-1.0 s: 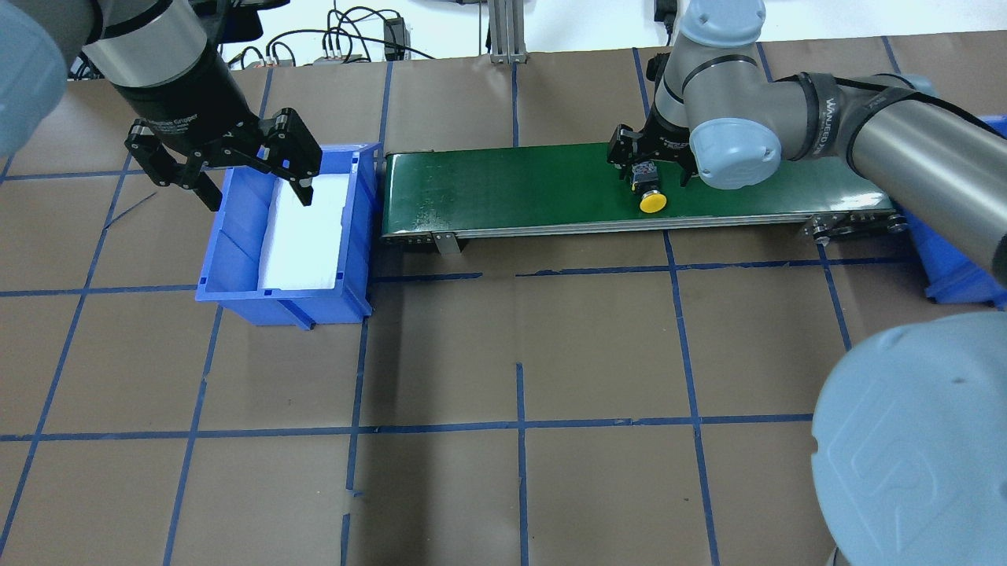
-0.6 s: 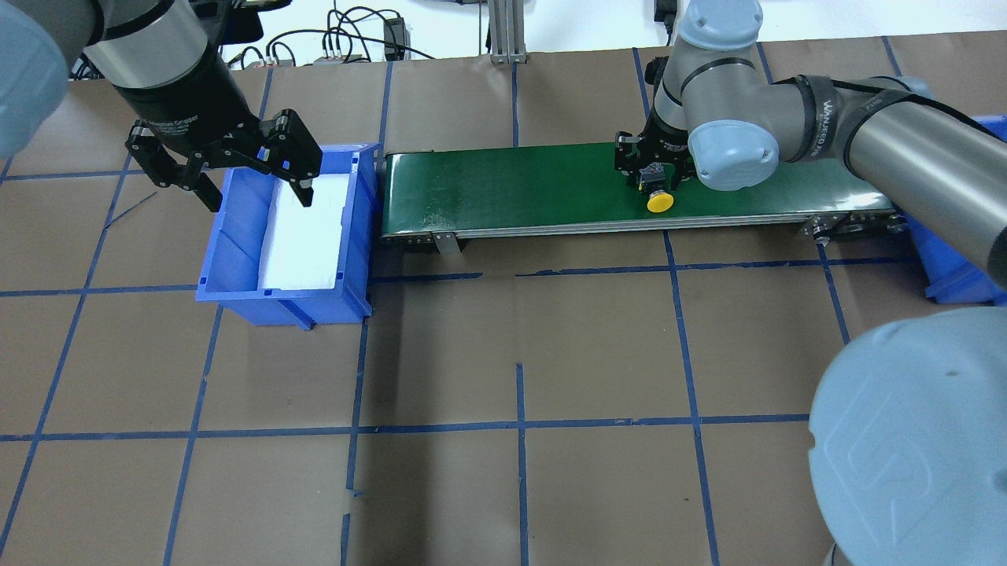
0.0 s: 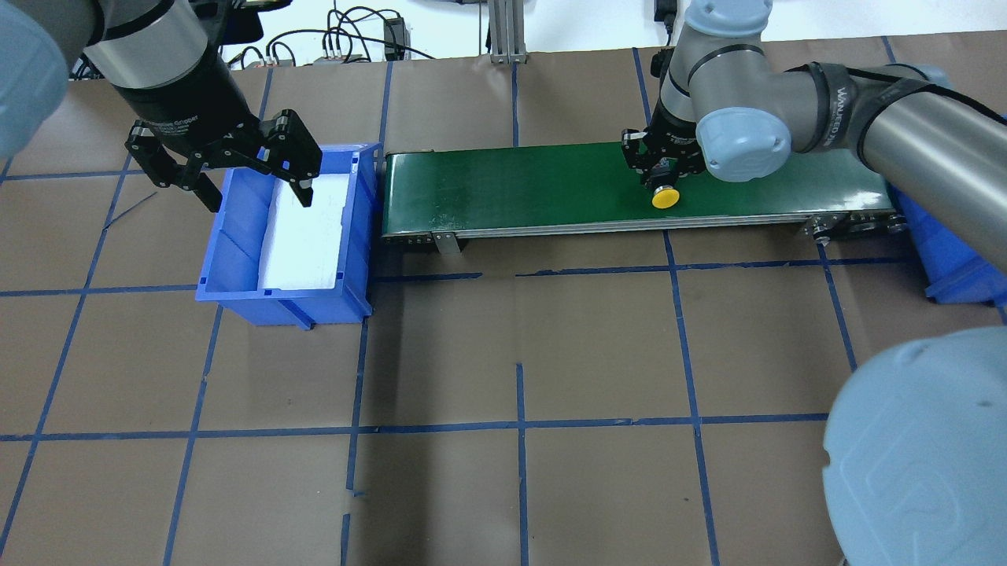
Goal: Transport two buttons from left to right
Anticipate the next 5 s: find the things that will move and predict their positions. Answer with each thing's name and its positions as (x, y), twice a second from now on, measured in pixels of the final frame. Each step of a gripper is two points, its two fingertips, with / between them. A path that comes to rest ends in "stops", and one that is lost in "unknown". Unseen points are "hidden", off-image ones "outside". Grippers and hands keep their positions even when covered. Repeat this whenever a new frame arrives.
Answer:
yellow push button: (662, 184) (846, 142) hidden hidden (1002, 152) (983, 158) (975, 162) (974, 163) (974, 162) hidden hidden
robot's right gripper: (657, 174)/(682, 176) (829, 127)/(859, 126) (999, 131)/outside outside (990, 138)/outside (961, 150)/(986, 148) (953, 156)/(978, 155) (954, 154)/(979, 153) (953, 155)/(979, 153) (968, 149)/outside outside

